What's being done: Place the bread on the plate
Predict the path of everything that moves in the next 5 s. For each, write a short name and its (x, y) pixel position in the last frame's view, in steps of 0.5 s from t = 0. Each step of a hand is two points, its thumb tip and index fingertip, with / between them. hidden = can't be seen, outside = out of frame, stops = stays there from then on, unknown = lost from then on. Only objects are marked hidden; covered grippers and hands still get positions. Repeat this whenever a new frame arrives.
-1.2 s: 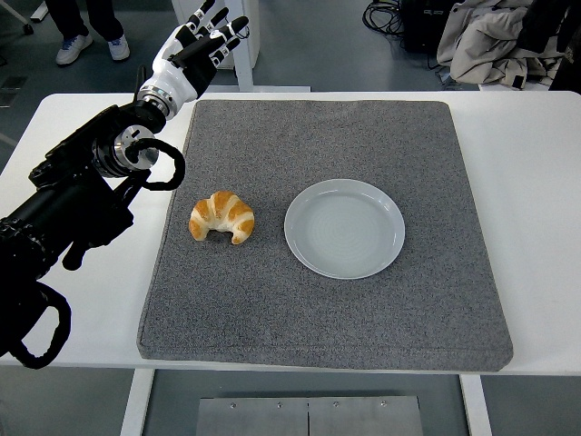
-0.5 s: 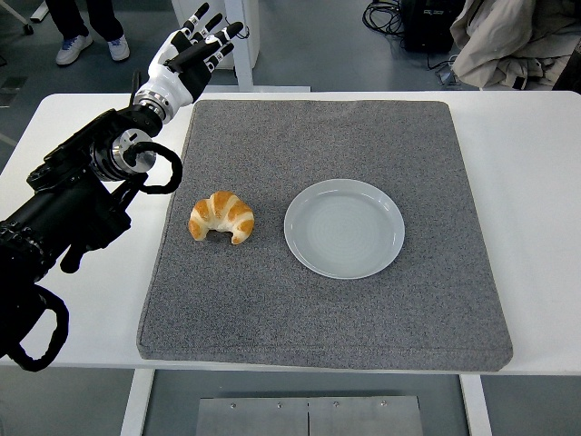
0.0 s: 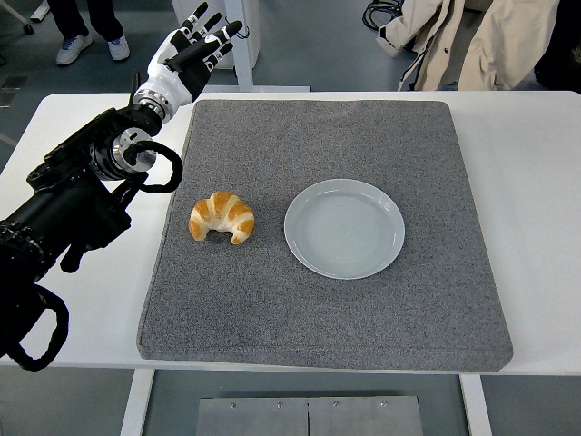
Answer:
croissant: (221, 216) (221, 216) (221, 216) (221, 216) (221, 216) (221, 216) (221, 216) (222, 216) (223, 215) (222, 194) (218, 135)
white and black robot hand: (241, 24)/(206, 4) (246, 25)/(211, 3) (261, 65)/(233, 14) (232, 133)/(225, 46) (193, 180)/(210, 87) (193, 237)/(230, 157) (207, 244)/(242, 169) (220, 240)/(252, 166) (226, 235)/(253, 179) (226, 213)/(249, 183) (222, 155)/(245, 125)

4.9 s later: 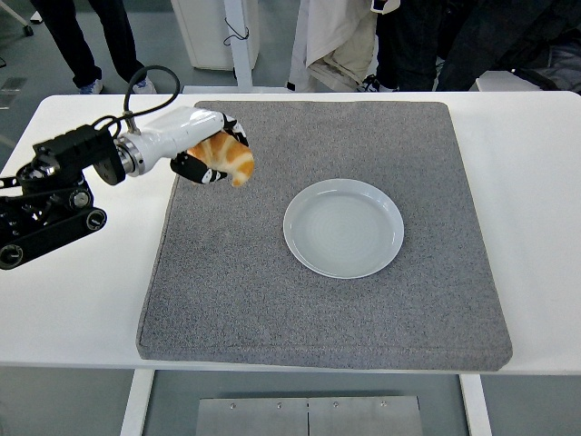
croissant: (221, 155) (208, 64) (233, 63) (325, 95) (387, 138) (383, 193) (351, 230) (348, 233) (347, 225) stops
white and black robot hand: (225, 174)/(248, 145) (213, 87)/(237, 52) (238, 86)/(266, 52) (327, 116)/(362, 85) (384, 155)/(424, 130) (379, 208)/(416, 189) (348, 242)/(380, 224) (346, 246)/(377, 228) (337, 233)/(394, 188) (328, 153)/(356, 99) (312, 47)/(286, 0)

